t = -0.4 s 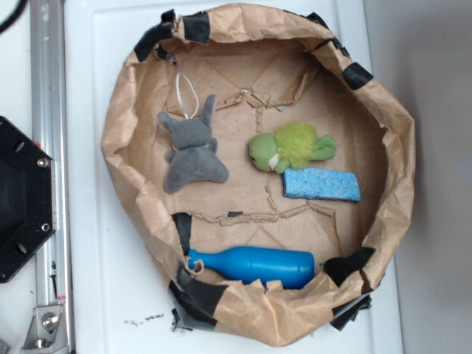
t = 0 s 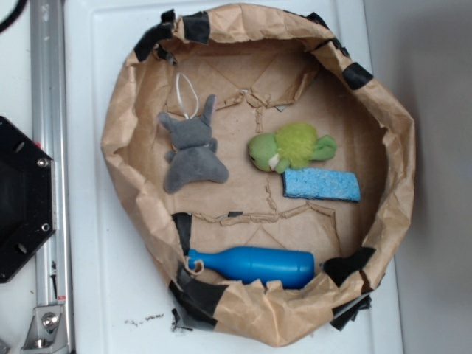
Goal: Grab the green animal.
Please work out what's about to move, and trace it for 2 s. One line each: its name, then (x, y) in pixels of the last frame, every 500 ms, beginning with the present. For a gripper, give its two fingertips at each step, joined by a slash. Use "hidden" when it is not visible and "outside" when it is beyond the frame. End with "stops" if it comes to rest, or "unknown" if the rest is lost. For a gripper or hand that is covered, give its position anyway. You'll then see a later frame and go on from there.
blue sponge: (322, 184) (322, 184) (322, 184) (329, 176) (332, 160)
black robot gripper: outside (168, 261)/(169, 106) (252, 218)/(257, 100) (288, 200)/(292, 115) (304, 189)/(307, 128)

